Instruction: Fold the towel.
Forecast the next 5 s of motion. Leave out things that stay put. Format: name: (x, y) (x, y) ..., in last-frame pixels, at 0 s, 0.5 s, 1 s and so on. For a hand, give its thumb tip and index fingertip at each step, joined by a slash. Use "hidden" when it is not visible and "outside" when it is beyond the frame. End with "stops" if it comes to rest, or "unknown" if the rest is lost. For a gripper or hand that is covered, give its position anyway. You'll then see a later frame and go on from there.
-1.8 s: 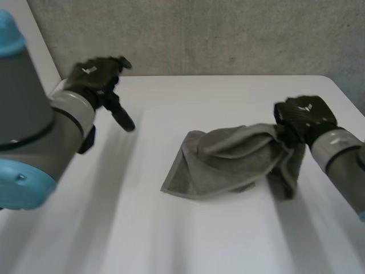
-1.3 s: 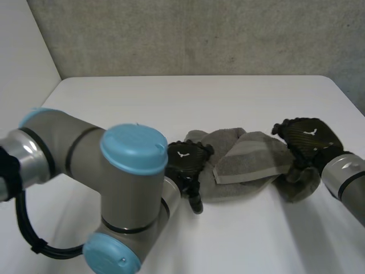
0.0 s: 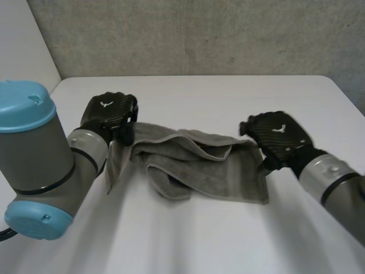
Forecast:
gray towel: (188, 162) (178, 165) (168, 168) stops
left robot hand: (128, 142)/(134, 125) (119, 139)/(123, 124) (109, 135)/(113, 123) (109, 141)/(113, 129) (110, 145)/(113, 133) (112, 147)/(114, 134) (113, 149)/(116, 136) (114, 149)/(116, 137) stops
right robot hand: (262, 173)/(242, 133) (253, 190)/(234, 150) (244, 208)/(225, 166) (233, 213)/(215, 180) (228, 215)/(211, 185) (228, 214)/(211, 184) (228, 213)/(210, 183) (228, 214)/(210, 183) (227, 216)/(210, 183) (227, 217)/(210, 183) (228, 207)/(212, 181)

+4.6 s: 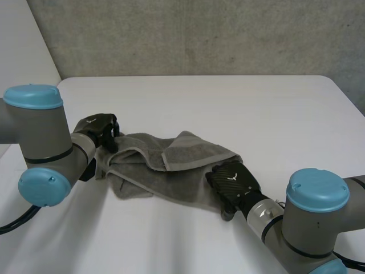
gray towel: (168, 168) (168, 166) (169, 167) (170, 168) (170, 168) (171, 168) (173, 163) (186, 150) (196, 159) (202, 149) (201, 148)
left robot hand: (115, 151)/(117, 138) (115, 151)/(118, 138) (114, 143)/(118, 129) (116, 147)/(120, 133) (118, 151)/(122, 137) (120, 153)/(124, 139) (118, 151)/(122, 137) (106, 141)/(112, 127) (101, 144)/(105, 127) (118, 173)/(124, 128) (137, 186)/(145, 158)
right robot hand: (226, 217)/(210, 183) (229, 205)/(213, 181) (239, 195)/(222, 171) (235, 197)/(219, 173) (232, 199)/(216, 175) (229, 203)/(214, 180) (239, 185)/(228, 168) (283, 124)/(276, 111) (302, 138)/(297, 126) (307, 145)/(301, 130) (302, 153)/(295, 137)

